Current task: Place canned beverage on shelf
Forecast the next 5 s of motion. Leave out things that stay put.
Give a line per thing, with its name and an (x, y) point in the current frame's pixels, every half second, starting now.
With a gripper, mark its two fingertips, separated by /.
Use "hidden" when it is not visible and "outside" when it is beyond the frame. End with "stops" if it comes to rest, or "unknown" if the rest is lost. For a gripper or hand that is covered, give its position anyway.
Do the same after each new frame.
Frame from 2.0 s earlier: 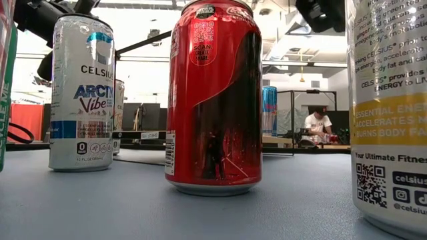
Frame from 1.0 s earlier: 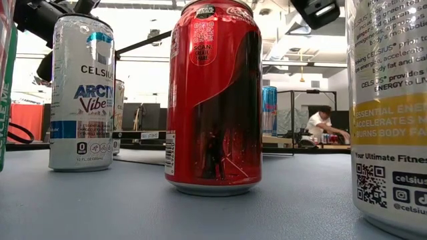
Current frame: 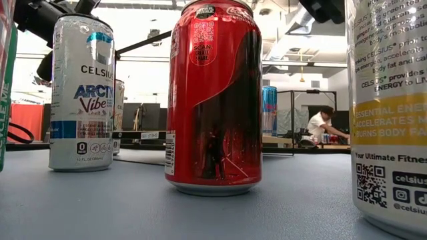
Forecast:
green Sprite can: hidden hidden hidden hidden hidden hidden (337, 73) (281, 66) (266, 80) (262, 99) (261, 107)
robot's right gripper: outside/(372, 40) outside/(399, 36) outside/(372, 38) outside/(358, 38) outside/(358, 55) outside/(378, 77) (377, 20)/(320, 45) (283, 44)/(264, 49) (276, 72)/(258, 74) (264, 84)/(246, 84) (269, 93)/(251, 94)

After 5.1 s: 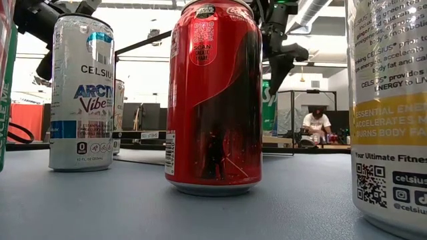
green Sprite can: (261, 107) (258, 107) (254, 110) (252, 111) (252, 111) (252, 111) (252, 111) hidden hidden hidden hidden
robot's right gripper: (269, 93)/(251, 93) (267, 92)/(245, 92) (256, 85)/(237, 79) (269, 55)/(259, 59) (264, 80)/(264, 80) (263, 92)/(263, 92) (257, 93)/(257, 93) (253, 92)/(253, 92) (261, 96)/(261, 96) (258, 96)/(258, 96) (252, 63)/(252, 63)

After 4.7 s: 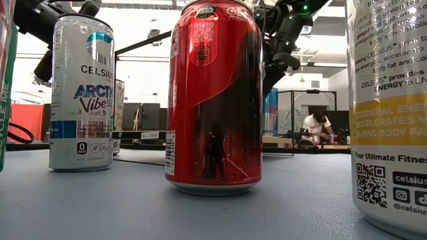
robot's left gripper: (110, 65)/(119, 52) (128, 26)/(130, 2) outside outside outside outside outside outside outside outside outside
robot's right gripper: (259, 95)/(259, 95) (257, 25)/(257, 25) outside outside/(285, 3) outside/(285, 3) outside/(285, 12) (297, 11)/(283, 23) (292, 22)/(279, 33) (290, 24)/(277, 35) (284, 21)/(272, 32) (276, 17)/(265, 28)

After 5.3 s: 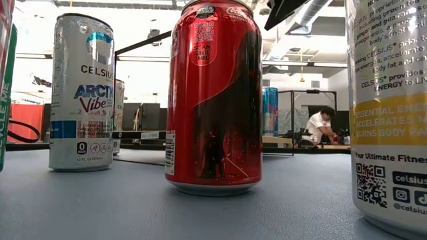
green Sprite can: (0, 95) (0, 95) (4, 93) (9, 90) hidden (185, 0) hidden hidden hidden hidden hidden
robot's left gripper: outside outside (12, 55)/outside outside outside outside (176, 15)/(199, 3) (193, 59)/(223, 51) (202, 71)/(234, 63) (208, 77)/(241, 70) (209, 79)/(241, 72)
robot's right gripper: (276, 17)/(265, 28) (273, 18)/(264, 29) (274, 18)/(264, 29) (281, 23)/(269, 32) (281, 13)/(269, 20) (285, 10)/(276, 18) (288, 12)/(280, 21) (288, 12)/(280, 21) (298, 16)/(288, 25) stops

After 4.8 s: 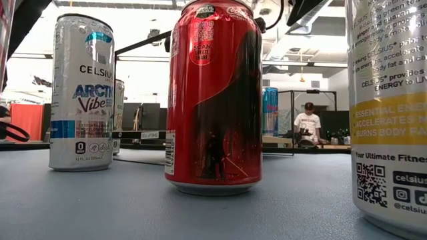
robot's left gripper: (209, 78)/(241, 71) (210, 80)/(242, 72) (211, 79)/(243, 72) (212, 80)/(244, 72) (212, 82)/(243, 74) (206, 81)/(238, 75) (200, 78)/(232, 73) (209, 79)/(240, 72) (215, 75)/(245, 66) (213, 51)/(241, 36) outside
robot's right gripper: (296, 15)/(287, 25) (292, 14)/(283, 23) (292, 14)/(283, 22) (292, 14)/(283, 22) (292, 12)/(283, 22) (289, 14)/(280, 23) (289, 14)/(280, 23) (289, 14)/(280, 23) (289, 14)/(280, 23) (283, 4)/(276, 17) outside/(269, 14)

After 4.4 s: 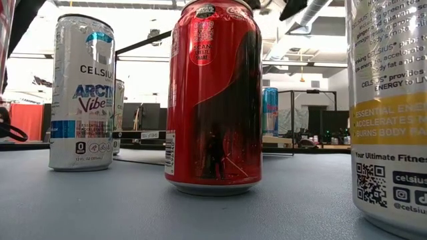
green Sprite can: hidden hidden hidden hidden hidden hidden hidden hidden (266, 60) (280, 79) (277, 97)
robot's left gripper: (215, 61)/(244, 48) outside outside outside outside outside outside outside outside outside (122, 7)/outside
robot's right gripper: (287, 8)/(279, 19) outside/(273, 14) (239, 2)/(237, 18) (208, 22)/(214, 37) (216, 54)/(226, 69) (216, 70)/(228, 81) (220, 86)/(231, 94) (227, 66)/(229, 73) (271, 49)/(255, 58) (293, 63)/(274, 65) (285, 82)/(266, 85)

